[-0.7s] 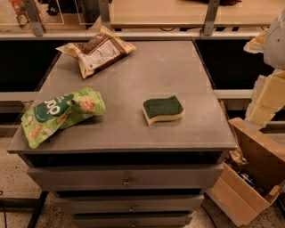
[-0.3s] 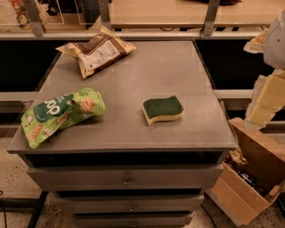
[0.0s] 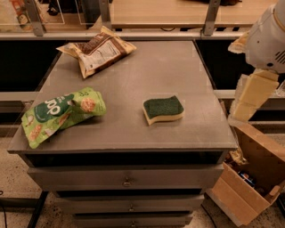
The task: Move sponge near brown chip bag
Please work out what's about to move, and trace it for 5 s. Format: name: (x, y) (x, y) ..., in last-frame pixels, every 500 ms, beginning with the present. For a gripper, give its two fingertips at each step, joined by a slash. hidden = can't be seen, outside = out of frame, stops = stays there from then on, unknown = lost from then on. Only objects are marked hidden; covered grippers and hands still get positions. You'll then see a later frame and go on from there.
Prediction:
green and yellow sponge: (163, 110) (163, 110) (163, 110) (163, 110) (163, 110) (169, 109) (169, 109) (167, 106) (162, 89) (154, 65) (142, 50)
robot gripper: (235, 123)/(230, 49) (203, 123)/(197, 57) (181, 129)/(174, 70) (168, 136)/(160, 83) (160, 135)/(155, 91) (163, 124)/(160, 95) (162, 121)/(161, 96) (160, 118)/(159, 94) (155, 101)/(155, 77) (149, 77)/(148, 54) (138, 62)/(136, 39)

